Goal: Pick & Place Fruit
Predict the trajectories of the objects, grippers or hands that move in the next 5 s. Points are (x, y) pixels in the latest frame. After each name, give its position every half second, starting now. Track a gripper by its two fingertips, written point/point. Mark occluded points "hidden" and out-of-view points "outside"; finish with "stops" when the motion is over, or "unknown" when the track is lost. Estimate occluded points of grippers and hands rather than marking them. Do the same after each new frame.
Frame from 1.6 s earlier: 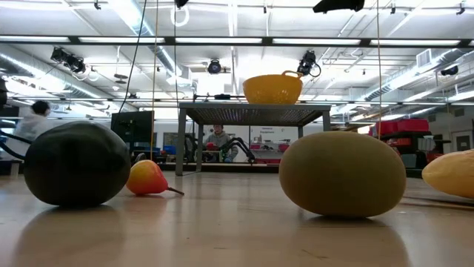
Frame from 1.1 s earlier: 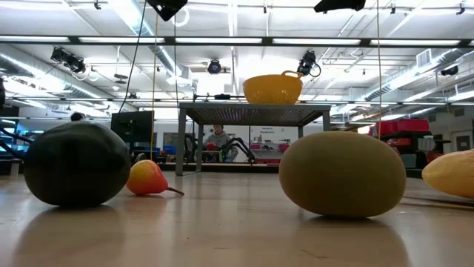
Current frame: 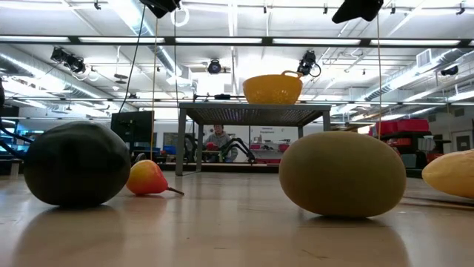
dark green avocado: (77, 165) (77, 165) (77, 165) (77, 165) (77, 165) (77, 165) (77, 165) (77, 165) (74, 165) (67, 165) (66, 160)
robot's left gripper: (172, 10)/(171, 9) (169, 7)/(164, 1) (173, 11)/outside (151, 49)/(109, 1) (121, 43)/outside (107, 115)/outside (124, 112)/(13, 92) (124, 140)/(14, 133) (126, 146)/(13, 140) (117, 194)/outside (105, 196)/(5, 207)
robot's right gripper: outside/(334, 22) outside/(334, 33) (335, 3)/(331, 35) (337, 4)/(330, 35) (338, 5)/(329, 34) (339, 6)/(330, 35) (339, 6)/(330, 35) (339, 5)/(330, 35) (339, 6)/(331, 36) (343, 11)/(334, 39) (344, 12)/(335, 40)

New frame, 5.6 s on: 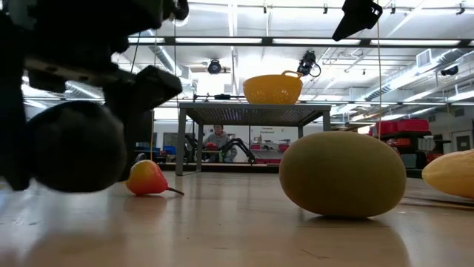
dark green avocado: (75, 147) (133, 64) (143, 82) (164, 55) (185, 54) (200, 46) (212, 31) (224, 23) (232, 16) (236, 16) (238, 22)
robot's left gripper: (116, 181)/(20, 190) (161, 110)/(88, 99) (162, 115)/(110, 108) (178, 82)/(146, 75) (195, 76)/(175, 71) (205, 74)/(189, 70) (219, 50)/(215, 44) (227, 37)/(229, 32) (236, 29)/(238, 25) (239, 27)/(243, 23) (242, 31)/(248, 25)
robot's right gripper: (344, 12)/(335, 40) (344, 12)/(335, 40) (345, 12)/(334, 39) (346, 12)/(334, 38) (345, 11)/(334, 38) (345, 11)/(334, 38) (337, 9)/(328, 35) (320, 4)/(320, 31) (313, 6)/(320, 33) (309, 7)/(319, 33) (308, 8)/(318, 33)

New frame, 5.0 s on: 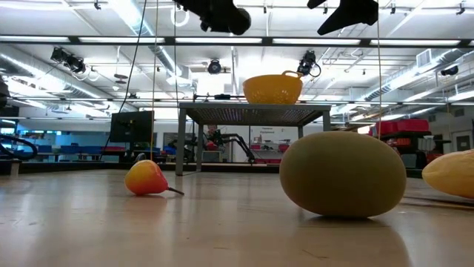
dark green avocado: (238, 22) (249, 40) (255, 54) (256, 59) (259, 59) (258, 55) (259, 62) (261, 72) hidden hidden hidden
robot's left gripper: (242, 31)/(248, 25) (254, 46)/(261, 41) (258, 67)/(266, 63) (256, 69)/(264, 64) (259, 70)/(267, 64) (260, 62)/(269, 56) (261, 85)/(270, 80) (263, 86)/(271, 81) (262, 86)/(272, 81) (263, 68)/(273, 64) (267, 42)/(277, 36)

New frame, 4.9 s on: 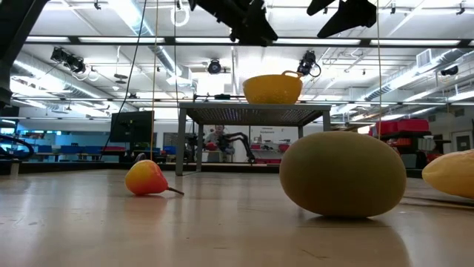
robot's left gripper: (267, 45)/(276, 40) (261, 33)/(269, 24) (257, 40)/(265, 29) (263, 54)/(271, 42) (267, 53)/(274, 42) (262, 58)/(271, 45) (228, 36)/(233, 19) (205, 44)/(198, 22) (191, 23)/outside (168, 23)/outside (166, 59)/(125, 27)

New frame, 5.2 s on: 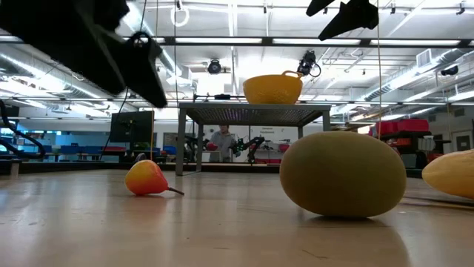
red and yellow pear: (147, 178) (147, 178) (147, 178) (147, 178) (149, 178) (151, 177) (153, 174) (153, 166) (153, 158) (162, 134) (182, 86)
robot's left gripper: (162, 103)/(119, 90) (157, 153)/(122, 158) (161, 166)/(132, 167) (165, 176)/(142, 182) (164, 177)/(141, 183) (162, 185)/(136, 196) (162, 188)/(138, 198) (157, 190)/(143, 195) (154, 191)/(141, 196) (175, 139)/(163, 140) (188, 87)/(181, 85)

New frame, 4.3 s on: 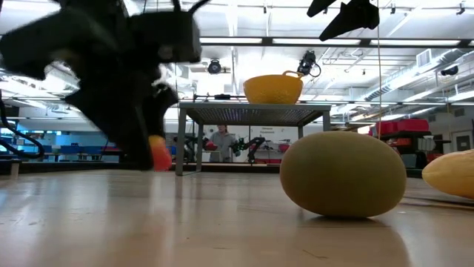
red and yellow pear: (153, 154) (174, 105) (194, 57) (206, 46) (215, 44) (222, 44) (233, 38) (257, 37) (256, 58) (258, 72) hidden
robot's left gripper: (158, 170)/(145, 173) (186, 101)/(177, 99) (199, 67)/(196, 63) (207, 52)/(208, 49) (220, 53)/(220, 51) (227, 49)/(229, 46) (237, 40)/(240, 37) (260, 40)/(263, 37) (259, 49)/(263, 46) (261, 76)/(265, 73) (261, 76)/(266, 73)

